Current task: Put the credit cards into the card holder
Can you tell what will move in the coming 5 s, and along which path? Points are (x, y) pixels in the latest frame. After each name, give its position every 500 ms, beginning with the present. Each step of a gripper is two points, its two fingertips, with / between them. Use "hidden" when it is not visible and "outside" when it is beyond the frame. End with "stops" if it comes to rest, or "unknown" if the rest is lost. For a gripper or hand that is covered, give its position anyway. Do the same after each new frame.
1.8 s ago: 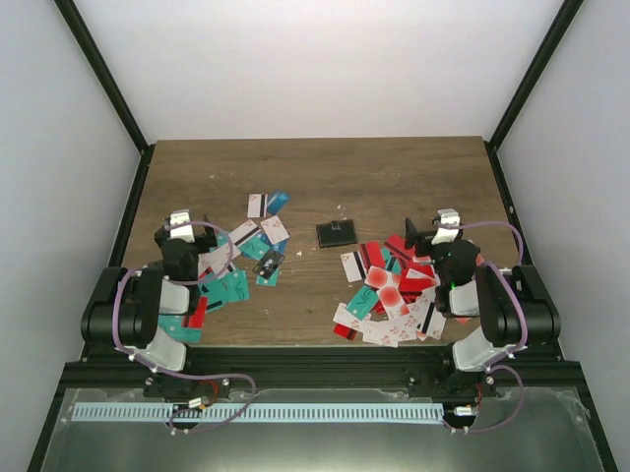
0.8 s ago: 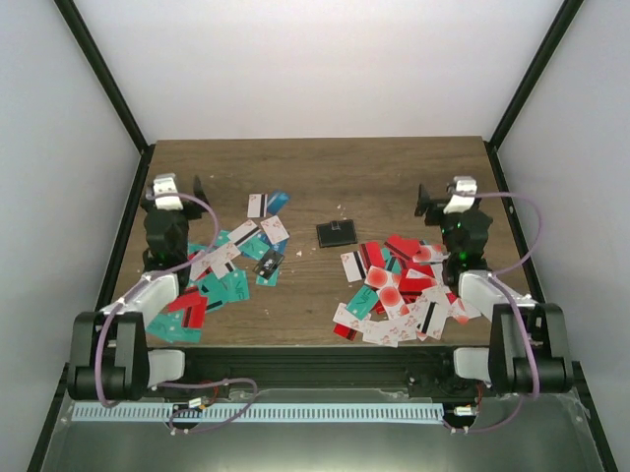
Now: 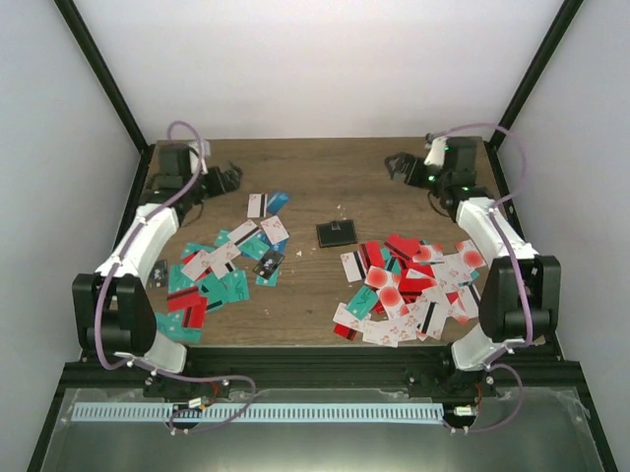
black card holder: (337, 233) (337, 233) (333, 234) (328, 232) (327, 231) (327, 232) (326, 231) (329, 221) (324, 230) (315, 246) (311, 249)
robot's left gripper: (213, 181)/(242, 171) (295, 237)/(313, 232) (310, 247)/(326, 242) (293, 224)/(315, 223) (297, 225)/(314, 223) (309, 240)/(317, 238) (312, 239)/(317, 238) (302, 236)/(315, 233) (245, 209)/(277, 200) (250, 230)/(271, 221) (275, 245)/(290, 240)
robot's right gripper: (385, 161)/(412, 168) (347, 222)/(363, 228) (333, 239)/(345, 243) (310, 251)/(324, 254) (340, 216)/(356, 222) (331, 228)/(345, 236) (329, 232)/(334, 237) (336, 229)/(338, 230) (329, 234)/(332, 233) (295, 260)/(315, 255) (322, 241)/(343, 243)

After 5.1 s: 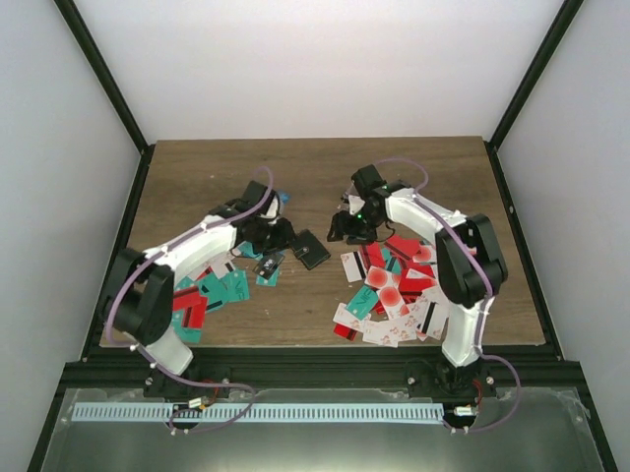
black card holder: (310, 249) (314, 250) (317, 251) (317, 251) (317, 251) (317, 251) (321, 256) (326, 263) (328, 268) (325, 261) (322, 251)
robot's left gripper: (285, 246)/(298, 242) (293, 253)/(303, 250) (297, 251)/(309, 250) (309, 234)/(321, 237) (307, 248)/(316, 251) (309, 249)/(311, 250) (315, 253)/(316, 254) (320, 266)/(321, 266) (323, 267)/(324, 267) (319, 263)/(320, 263) (279, 245)/(301, 241)
robot's right gripper: (328, 240)/(347, 242) (323, 248)/(330, 250) (323, 267)/(330, 269) (337, 254)/(348, 257) (339, 256)/(350, 260) (337, 254)/(349, 259) (328, 255)/(346, 264) (326, 257)/(340, 264) (330, 263)/(333, 265) (329, 261)/(331, 262) (328, 259)/(330, 260)

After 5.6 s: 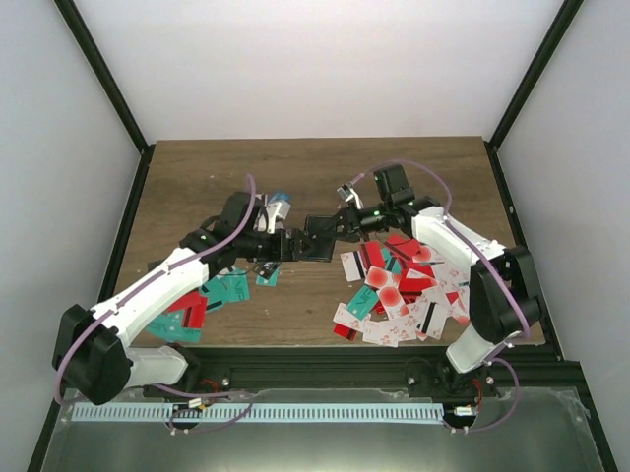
black card holder: (318, 239) (319, 240) (318, 244) (312, 254) (305, 264) (302, 271) (304, 276) (320, 287) stops
robot's left gripper: (292, 249)/(317, 247) (301, 240)/(314, 239) (302, 239)/(303, 239) (299, 243)/(300, 243) (303, 260)/(303, 260) (284, 256)/(284, 256) (280, 278)/(280, 277) (305, 289)/(306, 289) (290, 287)/(291, 286) stops
robot's right gripper: (320, 233)/(322, 234) (319, 234)/(321, 235) (320, 239)/(321, 240) (314, 249)/(323, 257) (313, 263)/(327, 275) (315, 268)/(329, 278) (315, 265)/(328, 273) (325, 262)/(339, 268) (328, 269)/(343, 276) (328, 272)/(343, 280) (327, 275)/(342, 283)

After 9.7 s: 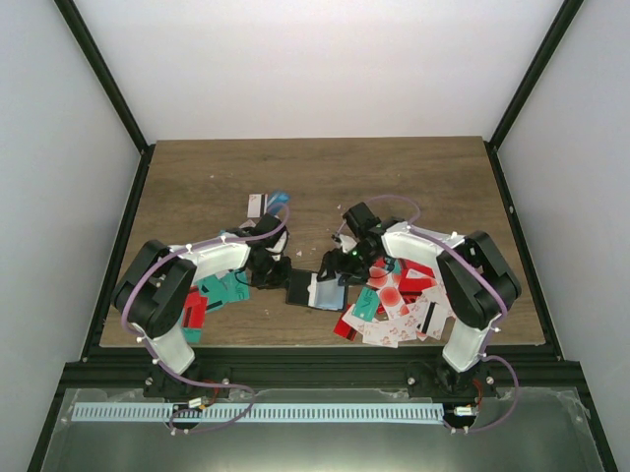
white card with red circles: (393, 301) (393, 301) (393, 301) (393, 301) (393, 301) (393, 301) (393, 301) (392, 303) (390, 304) (381, 302) (378, 305)
robot's left gripper: (286, 286)/(287, 286) (287, 285)/(287, 285) (275, 288)/(287, 286) (247, 285)/(275, 279) (243, 281)/(267, 276) (312, 270)/(332, 270) (370, 293)/(377, 294) (370, 309)/(375, 310) (376, 302)/(379, 303) (378, 288)/(380, 288) (367, 296)/(369, 296)
robot's right gripper: (318, 280)/(338, 284) (300, 270)/(318, 273) (286, 270)/(301, 276) (286, 276)/(301, 282) (289, 266)/(306, 269) (353, 253)/(377, 260) (391, 274)/(416, 287) (386, 287)/(409, 301) (383, 290)/(400, 302) (374, 301)/(387, 311) (377, 292)/(389, 305)

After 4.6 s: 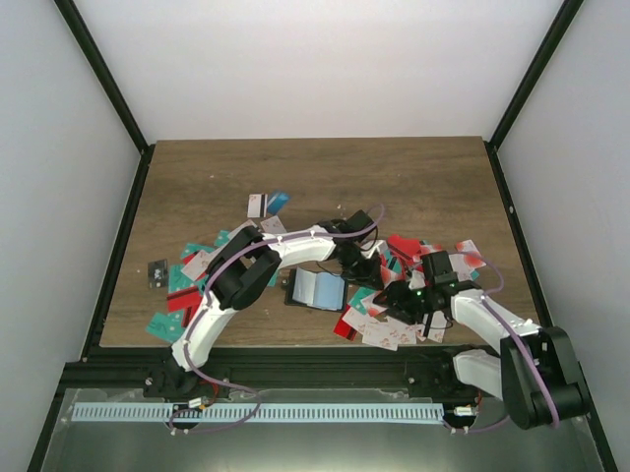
white card with red circles: (379, 302) (377, 306) (374, 303) (374, 300) (375, 296) (369, 273) (360, 240) (354, 218) (347, 218) (329, 243) (306, 284)
robot's left gripper: (378, 288)/(380, 288) (367, 297)/(369, 296) (365, 294)/(368, 294) (366, 294)/(368, 293) (367, 294)/(369, 293) (362, 278)/(368, 277) (333, 225)/(345, 222) (334, 218)/(340, 215) (345, 217)/(346, 217) (318, 260)/(318, 260) (300, 293)/(301, 293)
robot's right gripper: (374, 300)/(386, 311) (377, 291)/(388, 303) (375, 295)/(382, 305) (371, 283)/(376, 290) (372, 289)/(376, 293) (374, 281)/(374, 282) (360, 237)/(360, 237) (358, 213)/(357, 213) (352, 214)/(352, 215) (347, 237)/(353, 243) (335, 283)/(344, 289)

